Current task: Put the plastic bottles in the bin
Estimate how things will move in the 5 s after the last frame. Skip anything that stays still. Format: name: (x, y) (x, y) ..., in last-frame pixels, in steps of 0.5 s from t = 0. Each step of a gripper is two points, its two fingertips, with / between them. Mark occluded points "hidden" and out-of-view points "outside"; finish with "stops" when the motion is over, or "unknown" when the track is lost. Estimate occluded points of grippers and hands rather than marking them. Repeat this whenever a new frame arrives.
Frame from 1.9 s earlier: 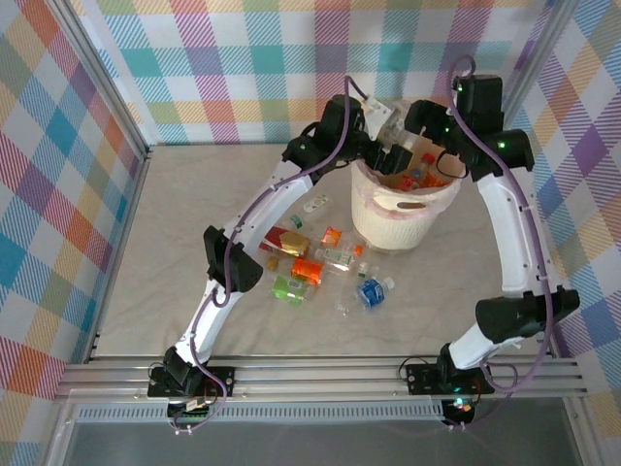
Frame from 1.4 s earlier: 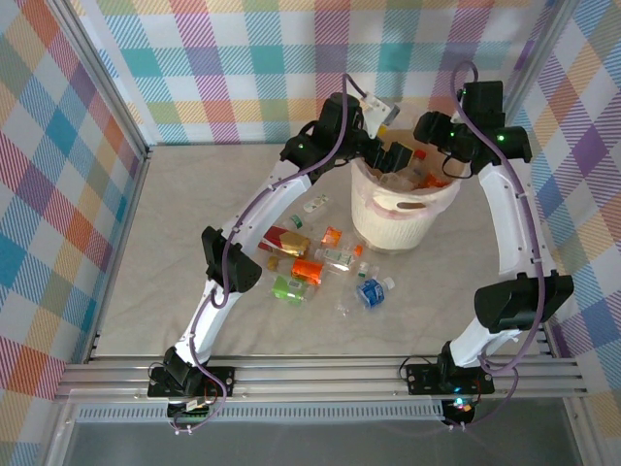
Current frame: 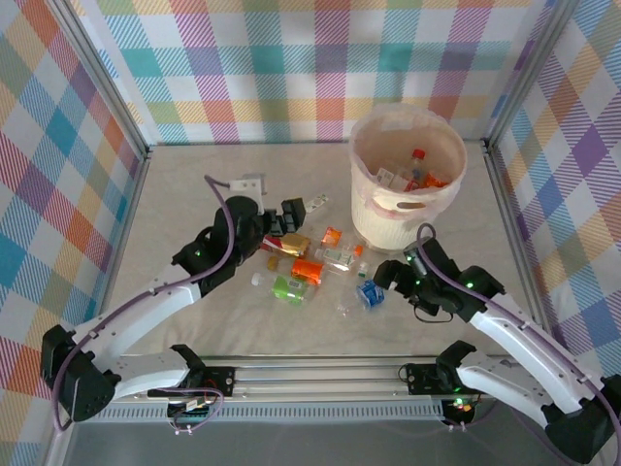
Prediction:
blue-label bottle: (365, 296) (365, 296) (365, 297) (365, 298) (371, 303) (382, 301) (394, 262) (404, 200) (415, 138) (404, 147) (392, 155)
robot's left gripper: (261, 200)/(297, 199) (230, 230)/(264, 222) (228, 232)/(263, 223) (227, 231)/(262, 222) (226, 232)/(261, 222) (225, 232)/(259, 222) (221, 234)/(256, 223) (221, 235)/(255, 223) (218, 235)/(253, 223) (216, 239)/(250, 225) (211, 240)/(246, 225)
robot's right gripper: (381, 277)/(413, 295) (365, 285)/(394, 306) (355, 287)/(384, 307) (350, 286)/(380, 305) (356, 294)/(382, 312) (366, 296)/(385, 309) (406, 275)/(426, 289) (427, 208)/(454, 218) (407, 123)/(436, 130) (392, 130)/(418, 137) (380, 147)/(408, 153)

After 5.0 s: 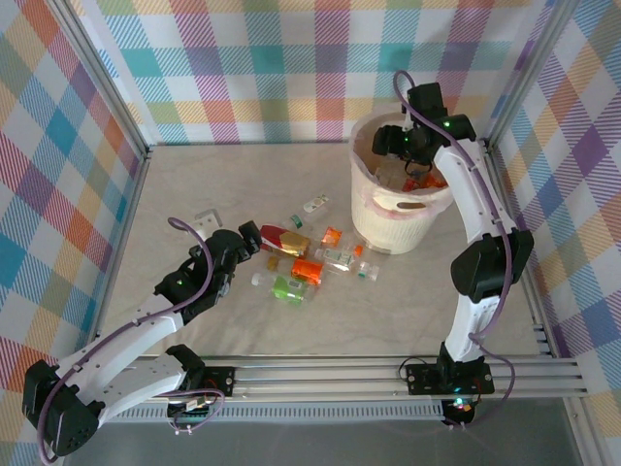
blue-label bottle: (392, 155) (382, 159) (375, 160) stops
lime-green-label bottle: (284, 287) (284, 287) (284, 287) (284, 287) (284, 287) (284, 287) (284, 288) (282, 289) (278, 295) (276, 297) (273, 297)
robot's left gripper: (212, 240)/(246, 225) (209, 240)/(243, 225) (209, 241)/(243, 226) (188, 247)/(222, 227) (163, 259)/(191, 232) (159, 264)/(185, 236) (156, 266)/(182, 238) stops
robot's right gripper: (380, 147)/(408, 153) (371, 152)/(400, 159) (369, 139)/(398, 147) (334, 191)/(365, 184) (290, 269)/(317, 251) (271, 298)/(294, 273) (272, 296)/(292, 269) (271, 301)/(289, 275) (270, 305)/(286, 282) (273, 313)/(289, 290) (275, 311)/(286, 296)

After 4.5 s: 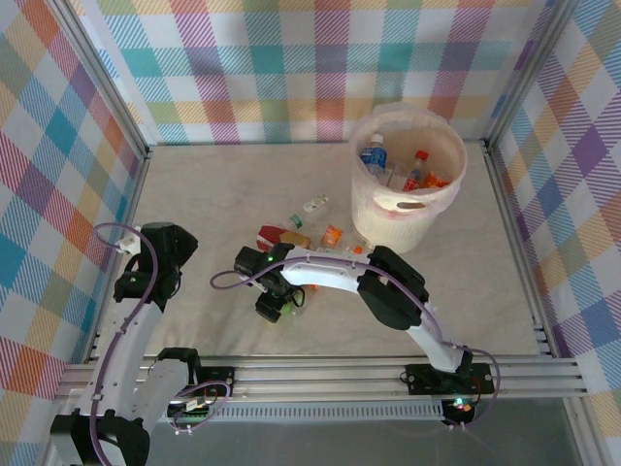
lime-green-label bottle: (276, 297) (273, 297) (267, 271) (327, 176) (385, 140) (391, 150) (389, 159) (391, 170) hidden hidden hidden
robot's right gripper: (273, 313)/(289, 290) (275, 311)/(286, 296) (265, 284)/(277, 269) (303, 193)/(321, 182) (375, 128)/(396, 127) (383, 136)/(401, 138) (378, 150)/(400, 153) (377, 150)/(402, 154) (388, 144)/(417, 147) (343, 182)/(374, 171) (301, 246)/(331, 223)

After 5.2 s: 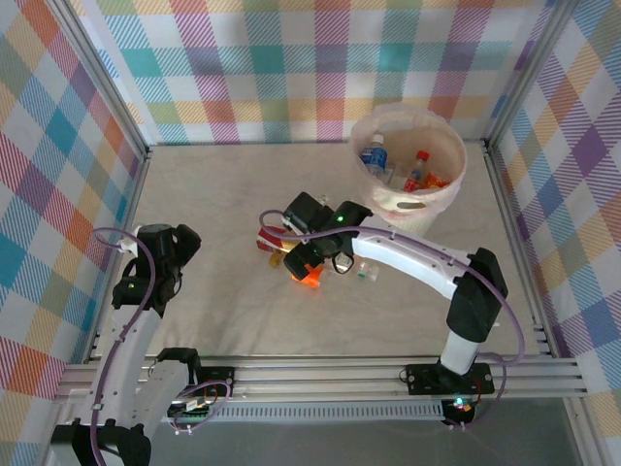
orange-label bottle with gold cap: (299, 270) (299, 270) (299, 270) (296, 272) (287, 280) (284, 284) (281, 285) (281, 278) (290, 239) (313, 193) (384, 136)
robot's right gripper: (298, 265)/(326, 240) (295, 277)/(321, 253) (292, 285)/(315, 261) (288, 287)/(310, 264) (283, 298)/(302, 275) (279, 302)/(297, 280) (280, 301)/(292, 285) (280, 301)/(291, 286) (275, 278)/(289, 263) (301, 207)/(320, 193) (375, 141)/(399, 136)

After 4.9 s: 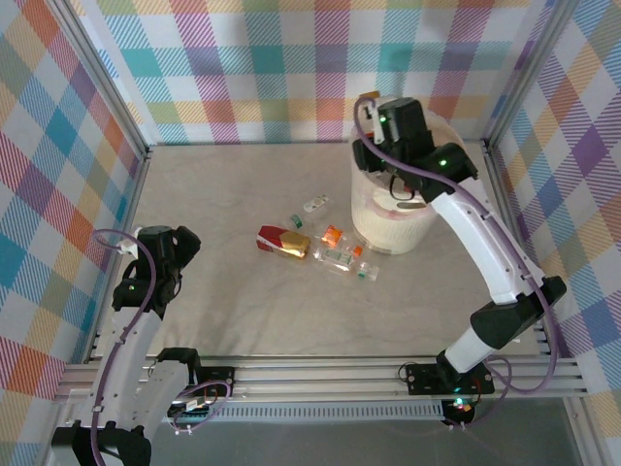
orange-label bottle with gold cap: (376, 134) (413, 144) (430, 153) (422, 155) (412, 157) (408, 158) stops
robot's left gripper: (158, 266)/(183, 237) (159, 265)/(185, 238) (161, 265)/(186, 237) (163, 263)/(188, 236) (167, 261)/(193, 235) (182, 255)/(206, 230) (225, 261)/(252, 240) (256, 253)/(282, 231) (263, 250)/(288, 228) (267, 252)/(291, 231) (263, 258)/(288, 238)
robot's right gripper: (362, 147)/(385, 140) (409, 141)/(432, 138) (425, 155)/(448, 151) (422, 159)/(452, 154) (415, 160)/(455, 155) (404, 164)/(443, 164) (403, 182)/(441, 185) (406, 199)/(443, 205) (403, 200)/(439, 207) stops

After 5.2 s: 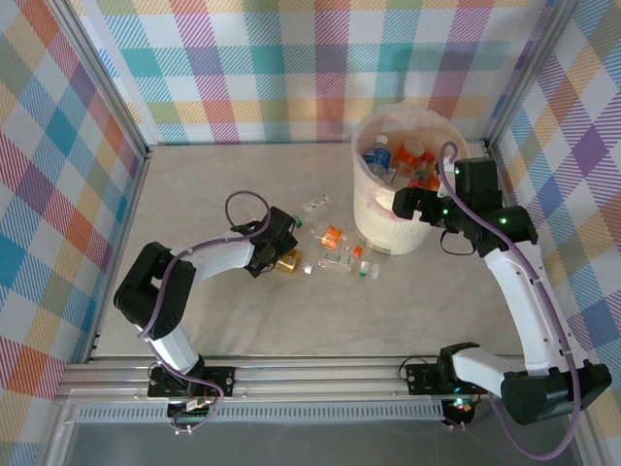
red and gold bottle: (280, 256) (273, 251) (274, 230) (307, 144) (366, 102) (399, 116) (408, 151) (422, 161) stops
robot's left gripper: (259, 263)/(284, 243) (257, 266)/(275, 252) (254, 226)/(275, 217) (292, 135)/(314, 132) (361, 90)/(382, 95) (395, 104)/(414, 117) (395, 111)/(419, 133) (392, 108)/(419, 132) (342, 87)/(380, 109) (238, 163)/(280, 164) (174, 224)/(207, 203)
robot's right gripper: (399, 201)/(435, 207) (399, 203)/(435, 210) (409, 200)/(446, 208) (419, 204)/(456, 214) (418, 212)/(454, 225) (414, 214)/(449, 228) (412, 215)/(445, 228) (409, 216)/(443, 228) (374, 237)/(409, 235) (332, 267)/(364, 250) (326, 269)/(354, 248)

